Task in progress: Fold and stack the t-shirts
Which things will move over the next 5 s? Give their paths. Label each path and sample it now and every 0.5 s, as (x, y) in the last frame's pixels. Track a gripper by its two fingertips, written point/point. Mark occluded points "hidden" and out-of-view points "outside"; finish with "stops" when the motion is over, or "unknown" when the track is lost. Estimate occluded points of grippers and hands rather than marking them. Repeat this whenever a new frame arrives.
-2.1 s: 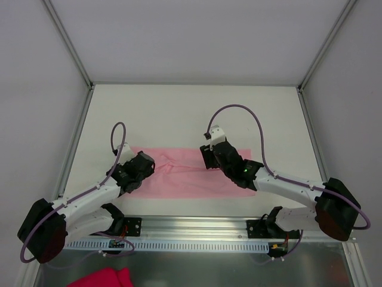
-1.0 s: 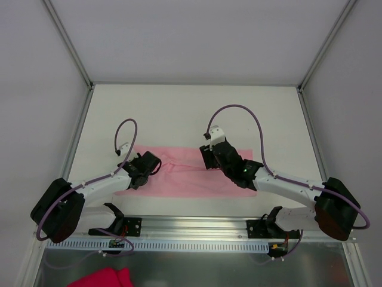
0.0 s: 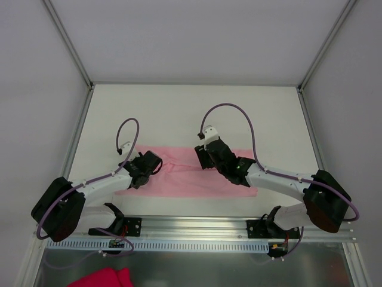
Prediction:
robot's left gripper: (135, 173)/(143, 168) (136, 171)/(144, 166) (138, 169)/(141, 167) (136, 167)/(137, 167) (135, 164)/(138, 162) (134, 165)/(138, 163) (134, 166)/(138, 164) (135, 168)/(138, 166) (134, 166)/(135, 166) (131, 167)/(132, 167) (130, 161)/(131, 161)

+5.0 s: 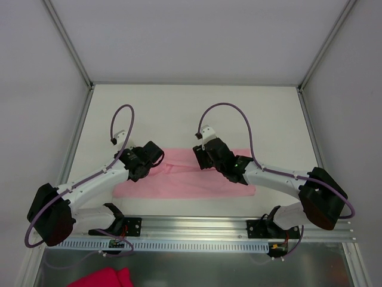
pink t-shirt: (185, 173) (185, 173) (185, 173) (184, 173) (185, 174) (185, 178) (185, 175) (186, 162) stops
robot's left gripper: (130, 161)/(131, 161) (130, 161)/(130, 160) (122, 175)/(136, 167) (137, 158)/(153, 151) (160, 159)/(162, 159) (162, 172)/(164, 171) (162, 165)/(165, 164) (165, 148)/(168, 146) (164, 146)/(174, 143) (161, 164)/(162, 163) (164, 151)/(164, 150)
robot's right gripper: (198, 157)/(207, 152) (197, 157)/(207, 152) (196, 160)/(206, 154) (196, 158)/(205, 152) (197, 156)/(207, 151) (197, 158)/(206, 152) (199, 156)/(208, 151) (206, 152)/(215, 148) (208, 155)/(213, 153) (210, 158)/(210, 158) (204, 167)/(204, 167)

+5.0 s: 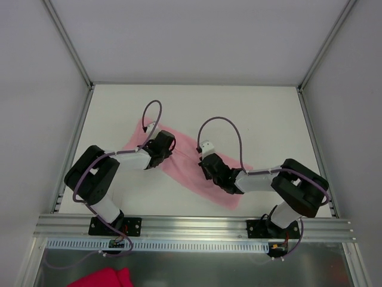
robot's left gripper: (164, 151)/(164, 151) (163, 146)/(164, 146) (175, 134)/(175, 134) (174, 133)/(174, 133) (159, 134)/(166, 132) (162, 157)/(168, 156) (168, 170)/(173, 170) (148, 178)/(165, 174) (148, 195)/(165, 192) (143, 200)/(162, 203) (141, 199)/(159, 202)
robot's right gripper: (205, 166)/(205, 166) (199, 181)/(199, 181) (190, 185)/(190, 185) (183, 184)/(183, 184) (188, 171)/(202, 162) (215, 164)/(215, 164) (211, 172)/(222, 168) (212, 180)/(229, 174) (217, 180)/(236, 176) (217, 162)/(238, 159) (221, 160)/(240, 157)

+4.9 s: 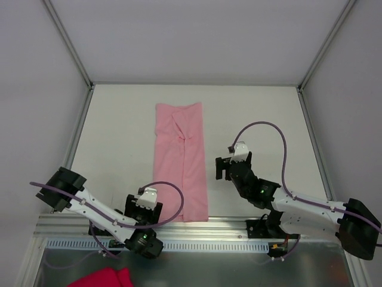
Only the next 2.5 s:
robot's left gripper: (138, 202)/(155, 206) (146, 178)/(160, 175) (135, 171)/(149, 165) (132, 140)/(146, 135) (152, 170)/(164, 171) (137, 105)/(162, 106)
robot's right gripper: (217, 163)/(236, 160) (216, 150)/(235, 147) (215, 152)/(233, 149) (210, 153)/(227, 149) (210, 155)/(227, 151) (209, 156)/(226, 151)

